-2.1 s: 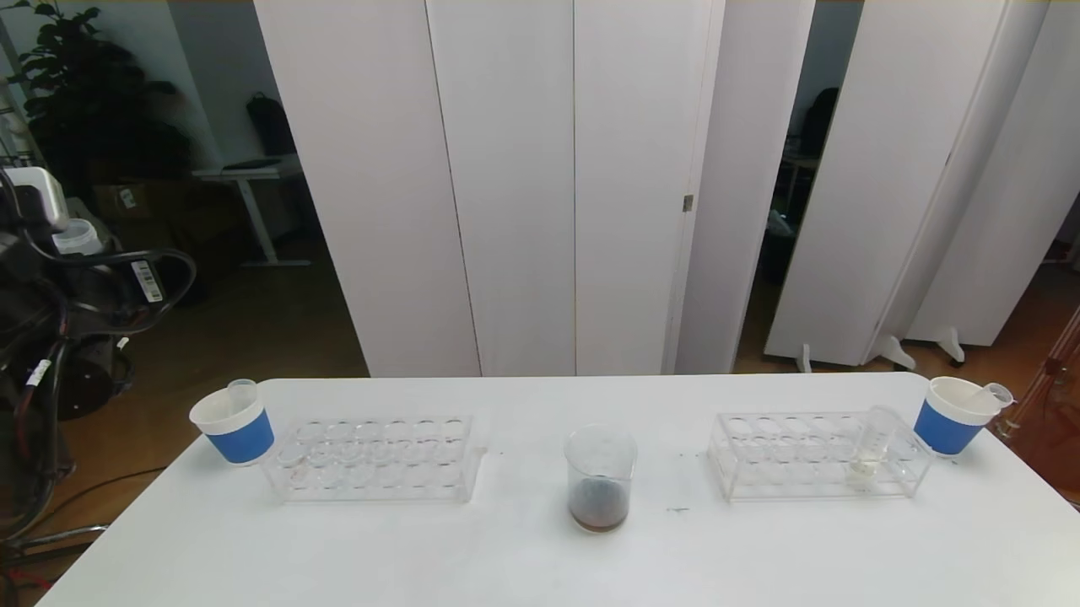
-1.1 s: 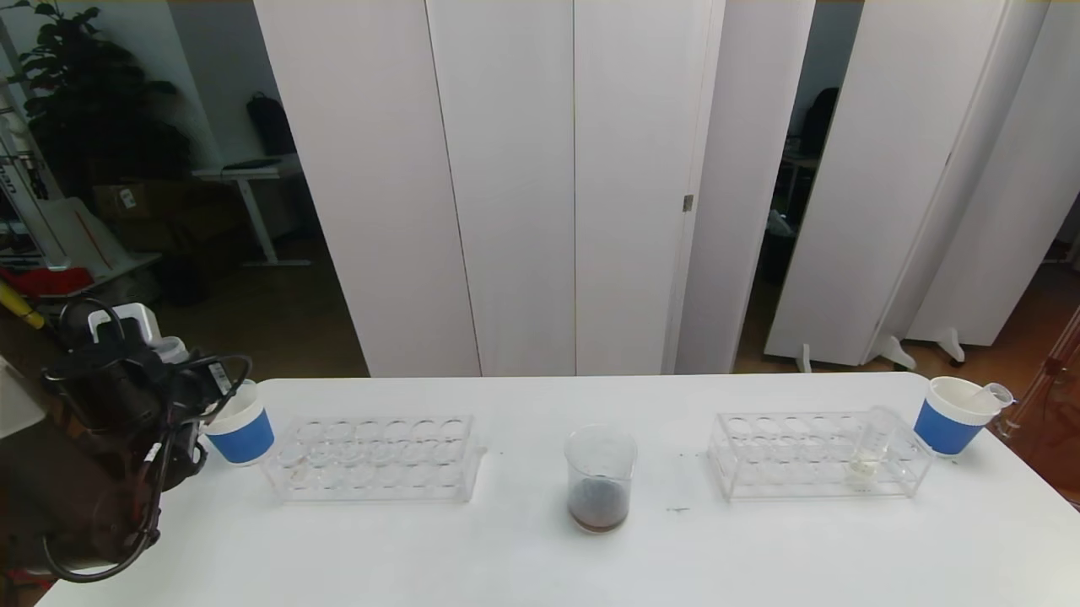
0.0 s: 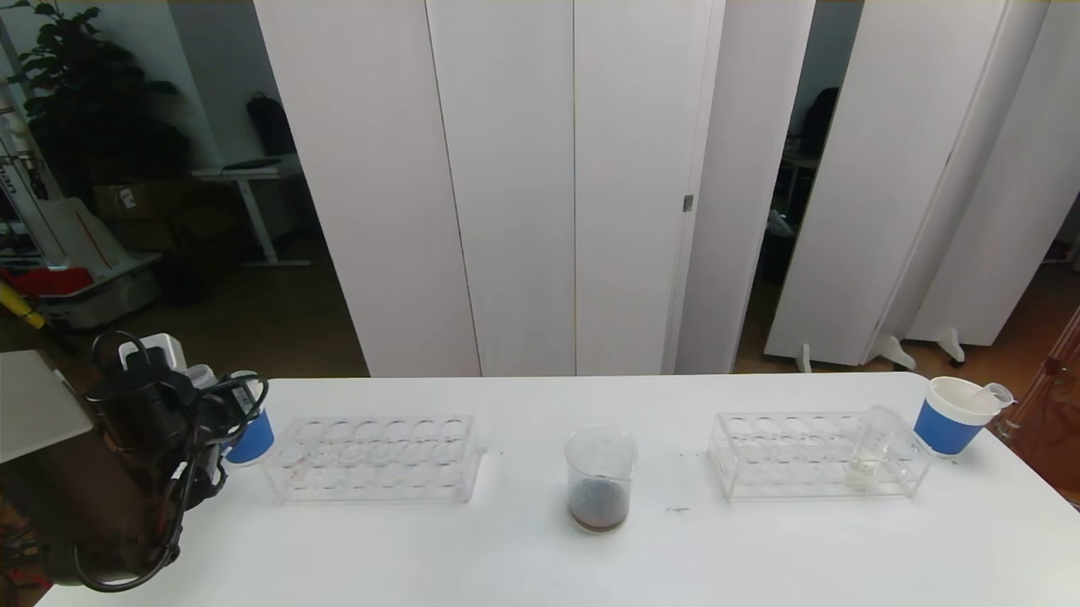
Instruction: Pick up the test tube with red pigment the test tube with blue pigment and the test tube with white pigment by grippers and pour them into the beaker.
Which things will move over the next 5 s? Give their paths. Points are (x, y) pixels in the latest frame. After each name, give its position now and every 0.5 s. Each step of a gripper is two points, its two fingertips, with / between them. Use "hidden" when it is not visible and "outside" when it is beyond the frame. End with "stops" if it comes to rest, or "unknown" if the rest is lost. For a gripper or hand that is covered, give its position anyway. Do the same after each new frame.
left gripper: (208, 390)/(241, 384) (181, 372)/(256, 367) (171, 357)/(253, 352) (130, 340)/(220, 336) (53, 344)/(143, 342) (0, 364)/(81, 361) outside outside outside outside outside

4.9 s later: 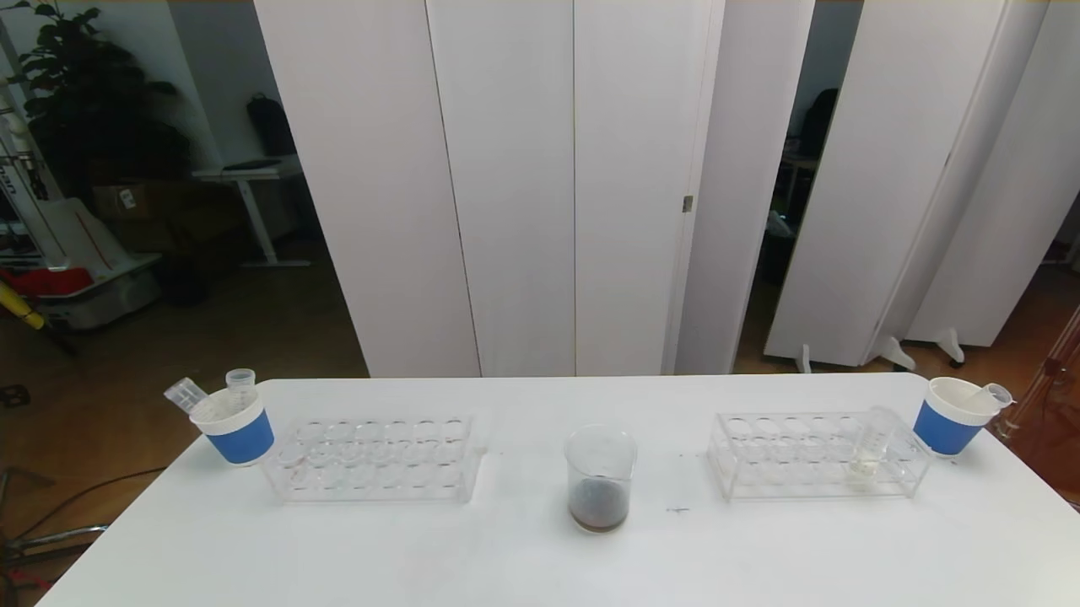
right gripper: outside outside outside outside outside outside outside outside (1017, 338)/(1073, 343) (959, 380)/(1032, 385) (913, 413)/(996, 415)

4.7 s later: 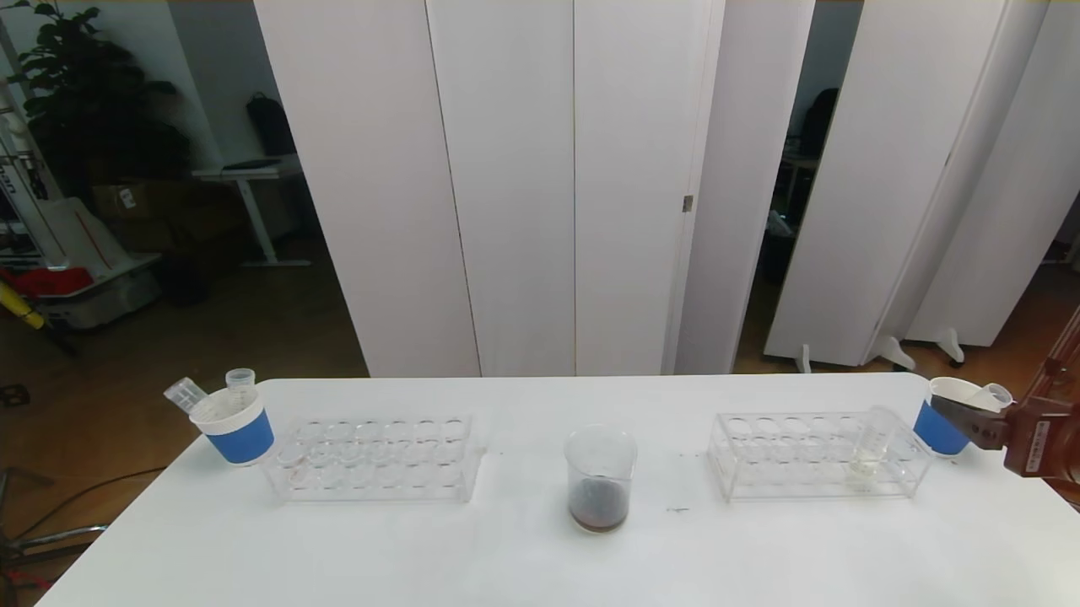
test tube with white pigment: (871, 445) (871, 445) (871, 445) (871, 445) (871, 445) (871, 445) (871, 445) (871, 445) (873, 438) (877, 427) (885, 412)
right gripper: (931, 400)/(1012, 405) (897, 424)/(982, 424) (868, 440)/(955, 434) (850, 440)/(933, 428) (836, 432)/(915, 420) (831, 433)/(909, 421) (831, 434)/(901, 423) (846, 435)/(888, 430) (853, 428)/(886, 425) (856, 418)/(890, 415) (863, 404)/(896, 400)

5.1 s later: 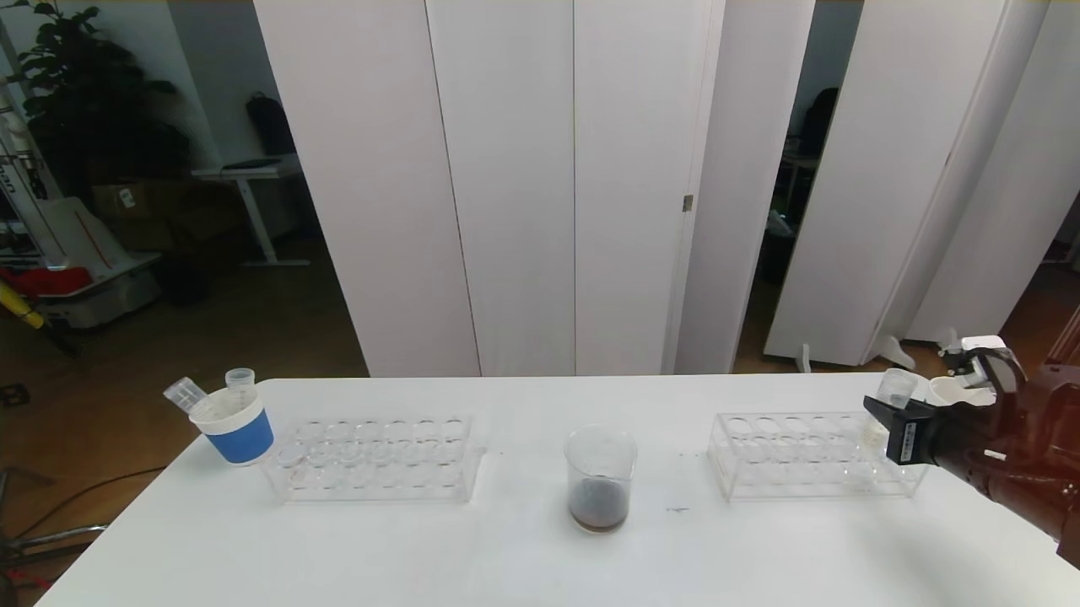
test tube with white pigment: (886, 410) (896, 368) (889, 317) (852, 277) (785, 278) (739, 289) (710, 295) (681, 301) (661, 312) (646, 324) (643, 332)
right gripper: (864, 401)/(898, 398) (875, 361)/(907, 357) (866, 308)/(896, 307) (830, 267)/(857, 266) (764, 271)/(790, 265) (718, 286)/(744, 275) (689, 296)/(716, 282) (660, 307)/(688, 288) (639, 323)/(665, 298) (624, 341)/(646, 309) (623, 348)/(636, 313)

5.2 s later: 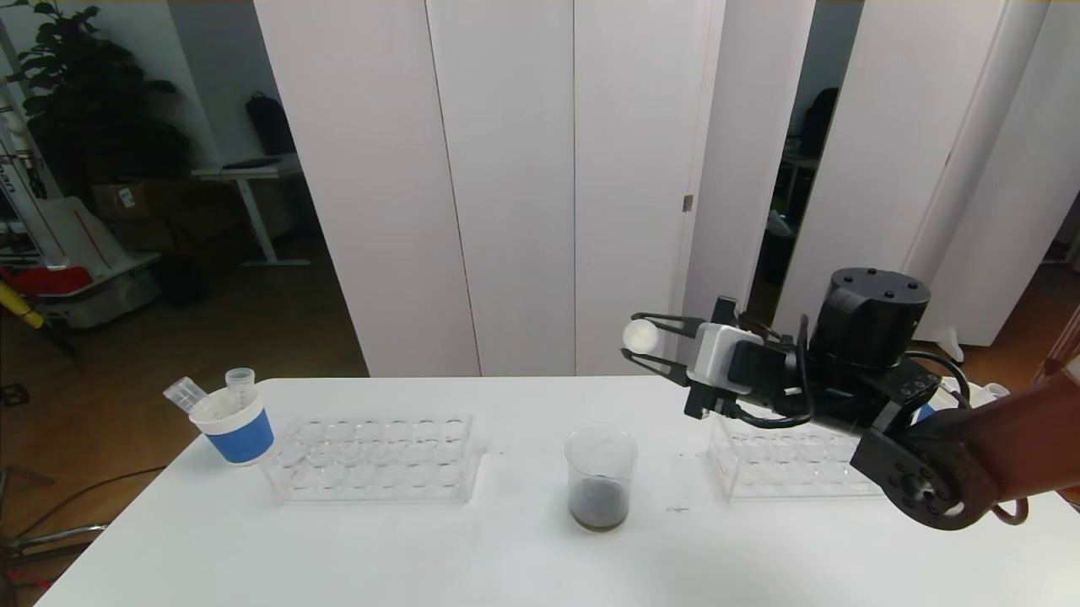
test tube with white pigment: (641, 336) (634, 341) (629, 342) (626, 347) (625, 346) (622, 347) (618, 342) (616, 338) (615, 332) (614, 325) (615, 321)
right gripper: (623, 351)/(633, 315) (619, 351)/(626, 319) (618, 351)/(619, 319) (618, 357)/(615, 327) (616, 357)/(612, 328) (615, 359)/(608, 330) (613, 354)/(605, 325) (610, 350)/(602, 323) (609, 345)/(601, 318) (608, 339)/(601, 312) (607, 335)/(601, 307)

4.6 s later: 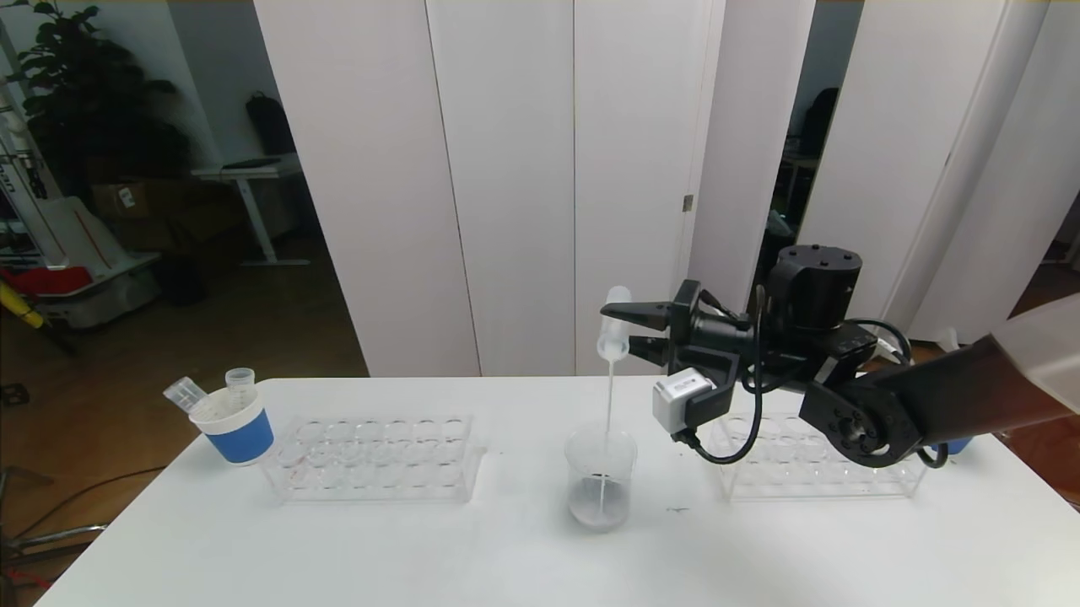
test tube with white pigment: (614, 324) (615, 320) (611, 312) (606, 310) (605, 309) (628, 301) (665, 290) (715, 275) (755, 269) (786, 280) (880, 274)
right gripper: (607, 337)/(601, 310) (607, 335)/(601, 306) (604, 327)/(596, 300) (600, 325)/(591, 297) (598, 324)/(588, 296) (618, 314)/(613, 284) (651, 302)/(655, 267) (694, 287)/(714, 255) (730, 271)/(763, 258) (761, 273)/(794, 269) (855, 267)/(886, 265)

